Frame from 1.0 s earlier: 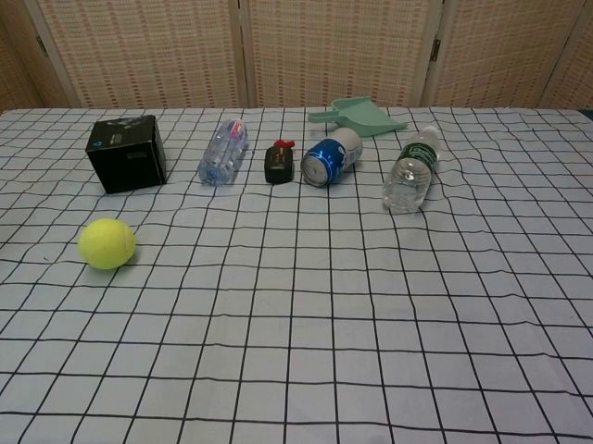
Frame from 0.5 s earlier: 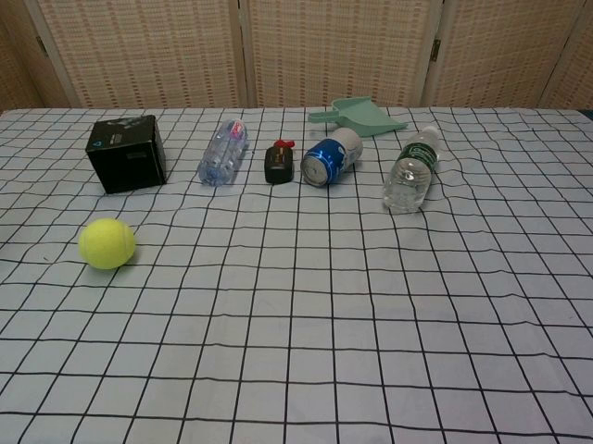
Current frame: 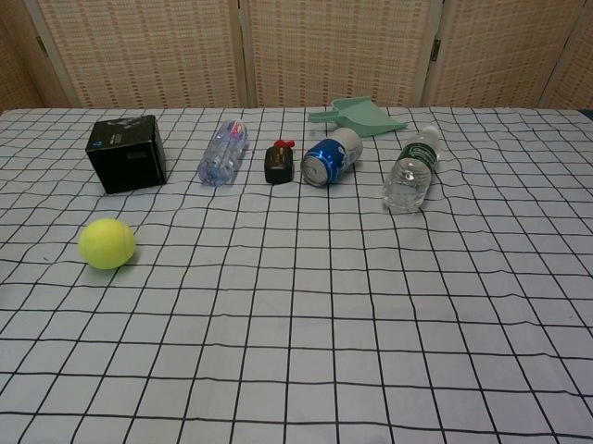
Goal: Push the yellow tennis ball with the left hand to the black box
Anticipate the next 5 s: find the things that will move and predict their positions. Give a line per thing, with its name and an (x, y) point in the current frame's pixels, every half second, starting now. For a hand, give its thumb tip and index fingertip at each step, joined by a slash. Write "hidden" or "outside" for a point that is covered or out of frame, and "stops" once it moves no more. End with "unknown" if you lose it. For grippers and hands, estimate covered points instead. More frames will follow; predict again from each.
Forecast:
yellow tennis ball: (107, 243) (107, 243) (107, 243) (107, 242) (109, 238) (111, 232) (114, 224) (120, 216) (121, 212) (123, 202) (127, 195)
left robot hand: outside (0, 317)/(13, 319) (28, 318)/(61, 304) (61, 312)/(87, 300) (76, 306)/(100, 296) (87, 298)/(104, 288) (89, 286)/(102, 278) (95, 272)/(113, 265) (100, 259)/(119, 254) (100, 252)/(117, 248) (108, 245)/(123, 240)

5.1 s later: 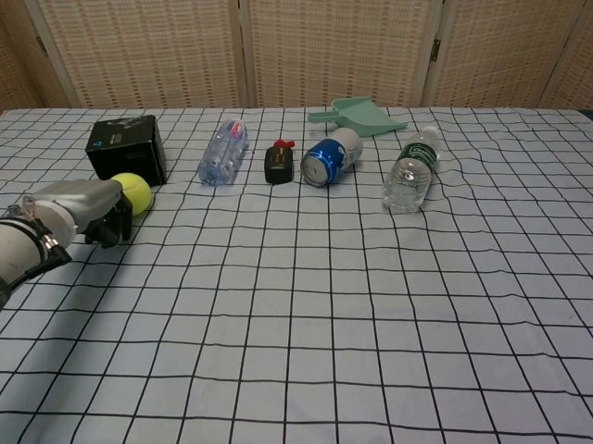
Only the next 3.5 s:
yellow tennis ball: (128, 194) (131, 187) (132, 179) (135, 169) (134, 165) stops
left robot hand: (110, 242)/(126, 238) (119, 232)/(137, 221) (127, 221)/(149, 193) (142, 210)/(158, 180) (149, 212)/(166, 173) (150, 212)/(171, 168) (137, 216)/(164, 168) (0, 198)/(44, 147)

